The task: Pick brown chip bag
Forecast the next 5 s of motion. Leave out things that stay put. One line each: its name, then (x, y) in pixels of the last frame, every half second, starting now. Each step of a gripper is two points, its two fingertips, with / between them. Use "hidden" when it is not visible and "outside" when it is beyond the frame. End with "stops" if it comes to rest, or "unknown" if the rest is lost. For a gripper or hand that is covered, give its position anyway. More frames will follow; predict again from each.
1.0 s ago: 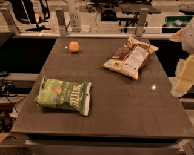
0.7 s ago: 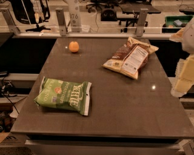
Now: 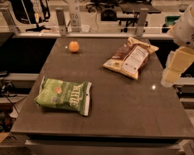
brown chip bag: (130, 58) (130, 58) (130, 58) (130, 58) (130, 58) (130, 58) (130, 58) (130, 58) (130, 58) (131, 57) (133, 55)
robot gripper: (166, 84)/(169, 33) (153, 73)/(165, 32) (143, 66)/(160, 33) (134, 64)/(154, 37) (128, 68)/(149, 42) (123, 71)/(145, 47) (120, 74)/(141, 50) (119, 76)/(138, 52) (121, 75)/(135, 56) (125, 71)/(132, 60) (128, 65)/(132, 59)

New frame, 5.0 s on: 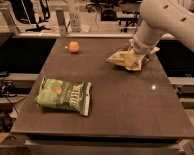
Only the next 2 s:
brown chip bag: (133, 55) (133, 49) (134, 40) (133, 32) (133, 23)
robot gripper: (128, 65)/(132, 59) (130, 57)/(133, 51) (132, 48)/(135, 43) (133, 40)/(136, 35) (134, 32)/(138, 27)

